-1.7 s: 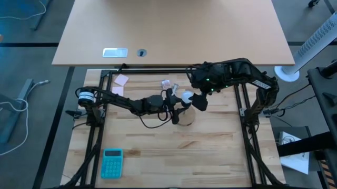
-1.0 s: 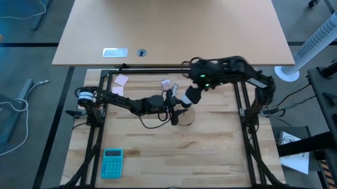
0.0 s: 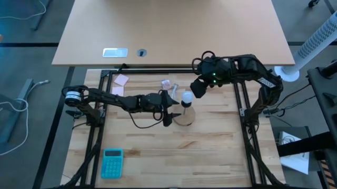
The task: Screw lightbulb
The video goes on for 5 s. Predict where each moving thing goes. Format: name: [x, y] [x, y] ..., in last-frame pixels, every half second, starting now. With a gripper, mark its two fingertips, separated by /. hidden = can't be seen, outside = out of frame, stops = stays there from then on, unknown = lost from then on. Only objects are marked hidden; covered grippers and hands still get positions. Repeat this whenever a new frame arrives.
robot's left gripper: [179, 104]/[181, 114] [179, 104]/[181, 113] [179, 104]/[181, 114] [180, 101]/[182, 112] [186, 101]/[188, 112] [187, 100]/[189, 110] [187, 102]/[189, 112] [187, 101]/[189, 111] [187, 101]/[189, 111] [190, 100]/[192, 110] [190, 101]/[192, 110]

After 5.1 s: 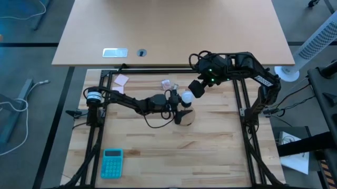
robot's right gripper: [189, 87]/[197, 79] [188, 92]/[196, 83] [185, 98]/[193, 89] [185, 100]/[193, 91] [183, 98]/[191, 90] [184, 100]/[193, 93] [183, 100]/[192, 92] [185, 102]/[188, 90] [189, 102]/[184, 90] [183, 100]/[191, 92] [183, 99]/[191, 94]

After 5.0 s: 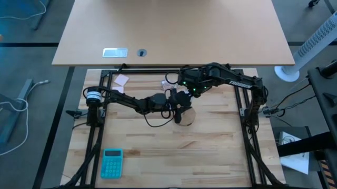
robot's right gripper: [183, 99]/[191, 94] [185, 102]/[188, 93] [190, 102]/[185, 93] [185, 104]/[188, 93] [188, 103]/[187, 91] [181, 95]/[192, 91] [180, 98]/[192, 95] [180, 99]/[191, 96] [182, 100]/[190, 96] [186, 102]/[186, 93] [189, 101]/[183, 92]

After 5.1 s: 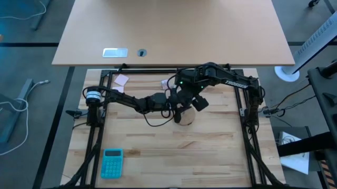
white lightbulb: [187, 98] [187, 98] [187, 98] [187, 98] [186, 97] [187, 97] [187, 97] [186, 98] [187, 98] [192, 96] [194, 92]
lamp socket with round wooden base: [185, 113] [185, 113] [185, 113] [185, 113] [185, 113] [185, 113] [185, 113] [185, 113] [185, 113] [186, 111] [178, 107]
robot's left gripper: [190, 104]/[191, 108] [190, 103]/[191, 108] [190, 103]/[191, 108] [190, 103]/[191, 108] [190, 103]/[191, 107] [190, 103]/[191, 108] [190, 102]/[190, 107] [189, 103]/[190, 107] [190, 103]/[190, 107] [194, 100]/[195, 105] [188, 97]/[189, 102]
robot's right gripper: [189, 101]/[182, 92] [188, 102]/[181, 90] [187, 102]/[182, 90] [186, 102]/[182, 90] [185, 101]/[185, 89] [177, 96]/[187, 92] [180, 92]/[192, 92] [181, 97]/[193, 96] [183, 98]/[191, 96] [187, 88]/[199, 87] [198, 82]/[210, 81]

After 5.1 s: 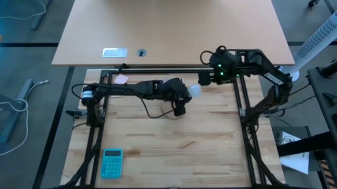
white lightbulb: [194, 91] [193, 92] [193, 93] [194, 93] [189, 94] [185, 96] [186, 99] [186, 102] [186, 104] [186, 104] [186, 101]
lamp socket with round wooden base: [176, 106] [174, 108] [174, 109] [175, 107] [183, 110] [187, 113] [186, 116] [185, 118] stops
bundled cord with pink tag: [166, 83] [162, 85] [160, 86] [160, 86] [163, 88] [165, 89] [164, 90] stops
robot's left gripper: [187, 96]/[188, 101] [186, 98]/[187, 103] [186, 98]/[187, 103] [188, 98]/[189, 103] [194, 100]/[196, 105] [190, 102]/[192, 106] [190, 102]/[193, 109] [189, 102]/[192, 111] [186, 107]/[190, 116] [185, 102]/[190, 111] [187, 103]/[190, 109]
robot's right gripper: [198, 84]/[210, 83] [199, 90]/[210, 88] [207, 78]/[219, 78] [202, 86]/[213, 85] [203, 85]/[213, 82] [207, 81]/[217, 78] [206, 89]/[216, 85] [206, 90]/[216, 85] [207, 90]/[216, 83] [204, 90]/[213, 84] [204, 90]/[213, 84]

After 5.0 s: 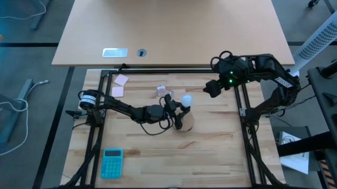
white lightbulb: [186, 101] [190, 98] [200, 100] [200, 110] [198, 109] [196, 104] [197, 103] [198, 103] [198, 103] [198, 106] [199, 109]
lamp socket with round wooden base: [184, 118] [187, 118] [181, 114] [176, 121] [174, 120] [171, 116] [172, 115] [174, 114] [174, 115] [174, 119] [174, 123]
bundled cord with pink tag: [164, 92] [164, 93] [163, 95] [163, 100] [160, 97] [155, 94] [155, 95] [157, 98] [157, 97] [157, 99] [158, 100]
robot's left gripper: [187, 103]/[190, 109] [191, 103]/[194, 108] [194, 103]/[197, 109] [193, 111]/[195, 117] [190, 110]/[191, 116] [187, 104]/[189, 110] [186, 103]/[188, 109] [190, 101]/[192, 108] [190, 102]/[192, 108] [192, 110]/[193, 116] [193, 115]/[193, 121]
robot's right gripper: [204, 90]/[213, 84] [201, 87]/[208, 81] [211, 82]/[220, 79] [214, 73]/[223, 72] [208, 88]/[219, 85] [204, 98]/[216, 98] [193, 103]/[204, 104] [191, 103]/[203, 103] [193, 103]/[201, 103] [196, 111]/[201, 106] [201, 116]/[196, 106]

